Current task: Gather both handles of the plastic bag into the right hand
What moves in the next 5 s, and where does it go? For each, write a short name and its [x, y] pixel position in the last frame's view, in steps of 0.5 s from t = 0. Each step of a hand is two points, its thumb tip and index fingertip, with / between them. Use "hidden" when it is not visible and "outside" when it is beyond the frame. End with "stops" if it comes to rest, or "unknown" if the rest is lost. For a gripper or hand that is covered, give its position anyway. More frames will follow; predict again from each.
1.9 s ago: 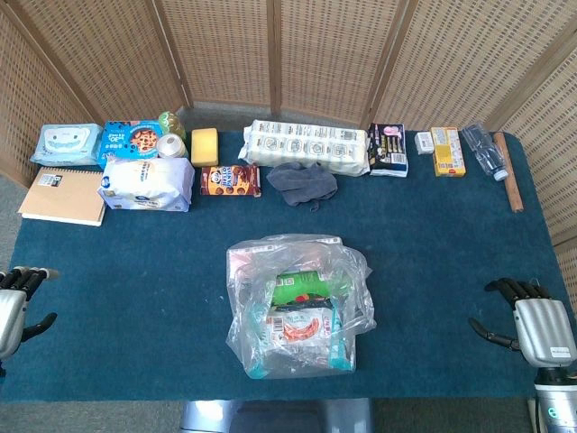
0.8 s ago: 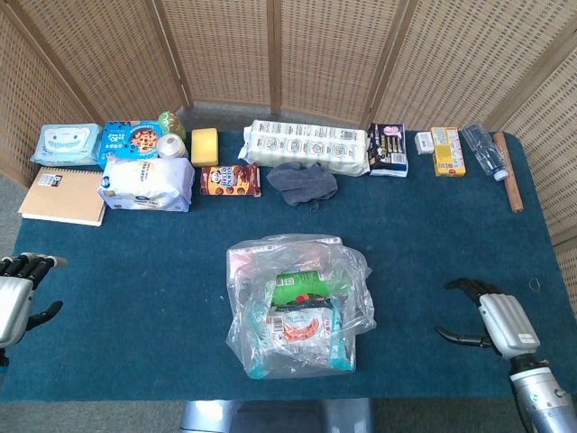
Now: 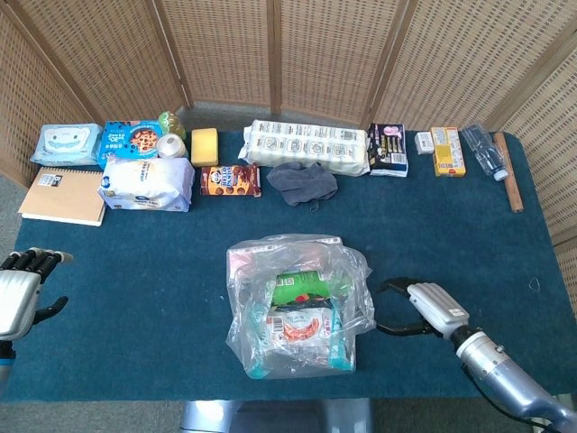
left robot hand: [67, 298]/[72, 257] [67, 298]/[73, 257] [65, 299]/[70, 258] [69, 300]/[74, 259] [75, 301]/[82, 261] [77, 302]/[83, 262] [78, 302]/[85, 262] [79, 302]/[86, 262] [80, 303]/[87, 263] [80, 304]/[87, 263] [88, 295]/[96, 257]
right robot hand: [375, 326]/[376, 291] [355, 319]/[362, 281] [341, 317]/[349, 282] [336, 294]/[337, 281] [345, 261]/[317, 267] [382, 235]/[323, 248] [365, 246]/[315, 262] [343, 244]/[302, 270] [360, 234]/[320, 261] [367, 225]/[341, 255] [381, 211]/[348, 236]

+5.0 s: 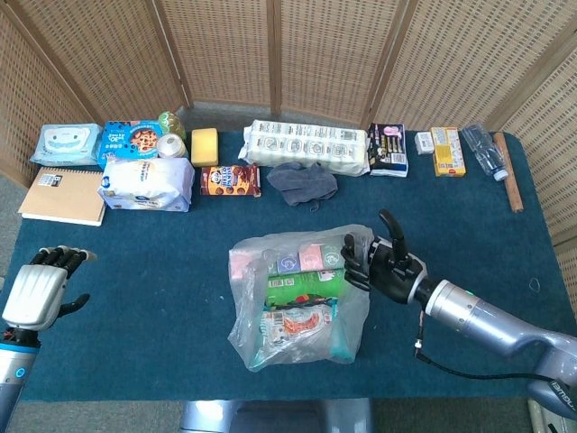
left robot hand: [88, 295]/[96, 257] [124, 271]/[137, 237] [151, 268]/[170, 237] [158, 276]/[183, 243] [176, 282]/[205, 252] [183, 283]/[214, 256] [194, 285]/[227, 260] [215, 290]/[251, 267] [237, 295]/[274, 275] [246, 296]/[276, 281] [247, 295]/[270, 285]
right robot hand: [381, 211]/[348, 236] [379, 211]/[342, 232] [373, 225]/[327, 240] [362, 242]/[313, 256] [351, 253]/[307, 257] stops

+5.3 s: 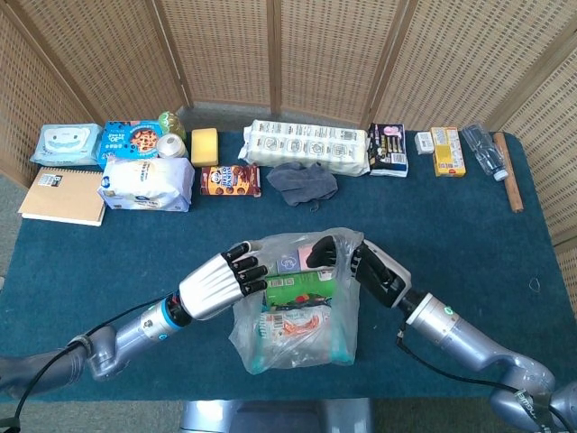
clear plastic bag of groceries: [295, 300] [292, 298] [290, 300] [291, 299] [294, 297] [297, 293] [300, 291] [303, 290] [302, 292] [301, 292] [297, 292]
left robot hand: [243, 294]/[265, 287] [222, 276]/[237, 268] [242, 275]/[276, 250] [255, 261]/[281, 230] [252, 247]/[275, 215] [259, 233]/[287, 201] [271, 226]/[304, 196] [278, 225]/[311, 186] [270, 234]/[309, 188] [269, 235]/[311, 185] [272, 231]/[315, 183]
right robot hand: [354, 251]/[307, 261] [355, 250]/[307, 262] [356, 250]/[308, 262] [358, 249]/[309, 262] [359, 249]/[310, 259] [362, 246]/[310, 253] [366, 244]/[311, 250] [365, 243]/[311, 246] [362, 244]/[310, 245] [356, 247]/[304, 247] [350, 246]/[294, 244]

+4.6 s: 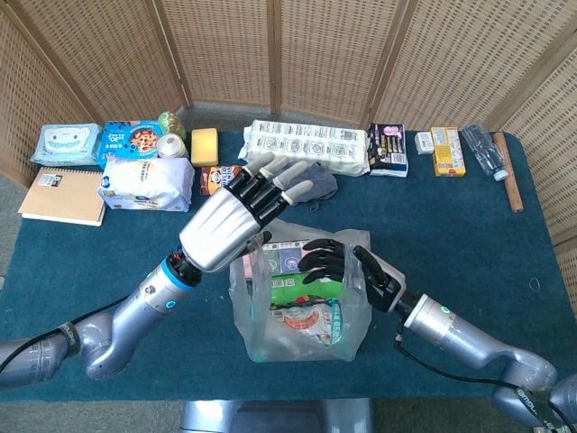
left robot hand: [270, 235]/[312, 184] [273, 230]/[316, 182] [278, 231]/[324, 184] [282, 230]/[327, 184] [285, 230]/[330, 185] [290, 232]/[336, 187] [296, 233]/[344, 189] [304, 232]/[354, 189] [308, 230]/[359, 186] [302, 228]/[353, 181] [299, 227]/[348, 178]
right robot hand: [355, 248]/[303, 247] [349, 245]/[291, 244] [352, 244]/[290, 241] [349, 244]/[287, 242] [344, 244]/[282, 244] [339, 244]/[281, 246] [336, 244]/[284, 247] [337, 245]/[287, 248] [340, 247]/[288, 250] [344, 244]/[287, 246] [340, 246]/[278, 250]

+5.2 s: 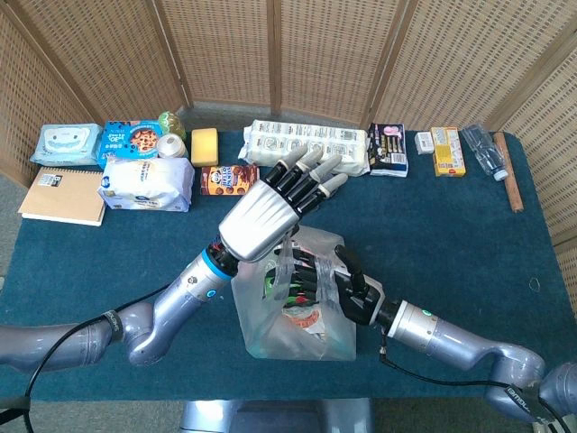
left robot hand: [298, 227]/[347, 177] [305, 230]/[354, 180] [306, 230]/[355, 180] [304, 226]/[350, 179] [305, 228]/[353, 179] [308, 229]/[358, 179] [309, 229]/[359, 169] [315, 230]/[364, 170] [320, 232]/[370, 173] [314, 235]/[362, 174] [304, 243]/[354, 180]
right robot hand: [338, 247]/[274, 252] [336, 244]/[278, 250] [339, 241]/[281, 246] [345, 238]/[288, 237] [337, 240]/[280, 246] [335, 243]/[278, 250] [338, 244]/[276, 252] [338, 244]/[277, 257] [338, 242]/[281, 268] [337, 240]/[284, 271] [340, 238]/[290, 269]

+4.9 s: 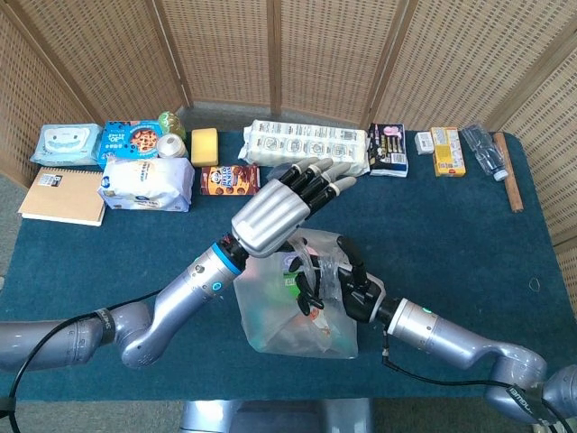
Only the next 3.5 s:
clear plastic bag of groceries: [296, 292] [296, 292] [296, 292] [296, 292] [296, 292] [297, 287] [301, 274] [304, 259]
left robot hand: [306, 242]/[355, 180] [298, 250]/[348, 178] [298, 253]/[343, 184] [273, 252]/[314, 184] [237, 245]/[269, 176] [190, 243]/[209, 174] [145, 263]/[151, 196] [114, 287]/[112, 220]
right robot hand: [340, 238]/[289, 269] [343, 236]/[294, 268] [343, 233]/[295, 262] [347, 228]/[299, 257] [339, 231]/[301, 256] [327, 239]/[309, 245] [321, 239]/[317, 227] [327, 228]/[324, 211]

